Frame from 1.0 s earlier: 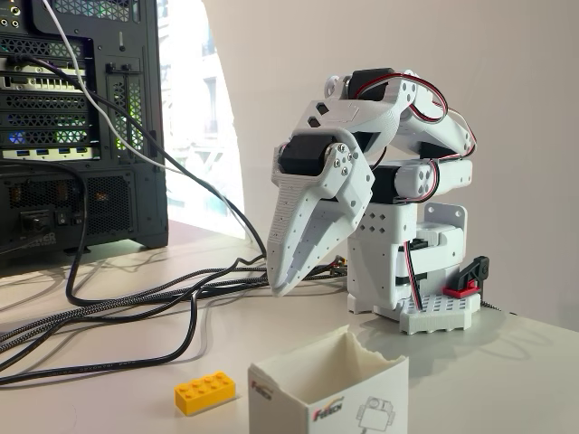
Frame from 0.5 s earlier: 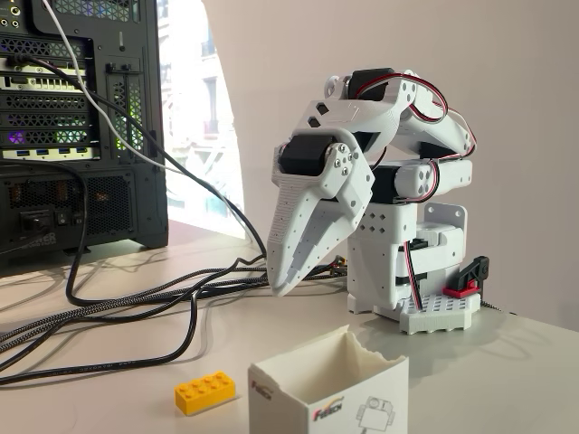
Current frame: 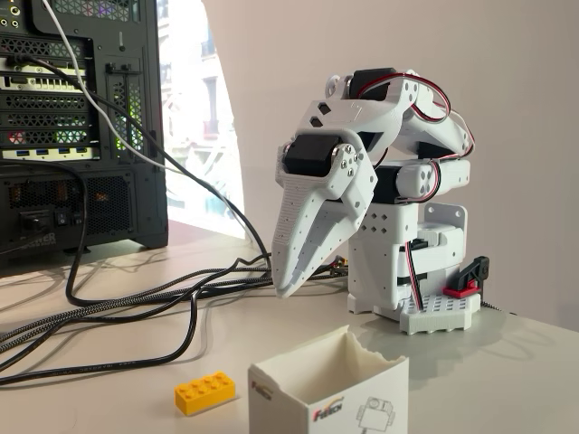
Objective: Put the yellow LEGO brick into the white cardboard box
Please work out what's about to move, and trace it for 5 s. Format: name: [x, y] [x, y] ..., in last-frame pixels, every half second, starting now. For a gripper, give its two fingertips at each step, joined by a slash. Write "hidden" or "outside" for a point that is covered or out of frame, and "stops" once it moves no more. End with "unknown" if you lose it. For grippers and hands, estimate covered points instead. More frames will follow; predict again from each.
yellow LEGO brick: [205, 393] [205, 393] [205, 393] [205, 393] [205, 393] [205, 393] [207, 395] [211, 400] [222, 384] [241, 337] [282, 319]
gripper: [279, 289]/[279, 289] [268, 283]/[268, 283] [217, 218]/[217, 218] [175, 276]/[174, 276] [182, 310]/[161, 300] [197, 363]/[164, 343] [212, 405]/[174, 378] [232, 424]/[200, 402] [242, 414]/[225, 403] [246, 319]/[221, 314] [320, 309]/[287, 305]

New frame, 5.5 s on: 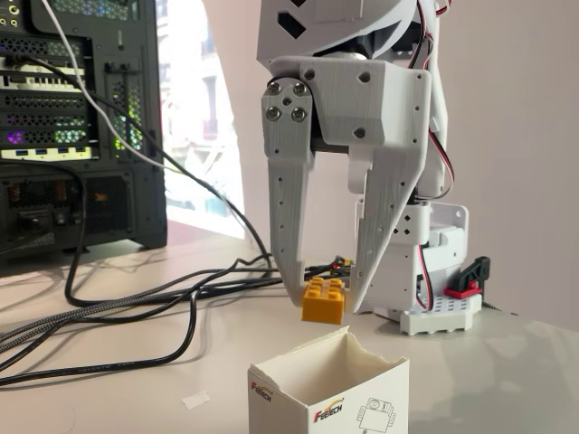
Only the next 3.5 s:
gripper: [344, 315]/[306, 311] [342, 312]/[312, 309] [282, 296]/[282, 296] [276, 312]/[276, 312] [282, 325]/[282, 325] [284, 291]/[284, 291] [283, 288]/[283, 288] [281, 287]/[281, 287]

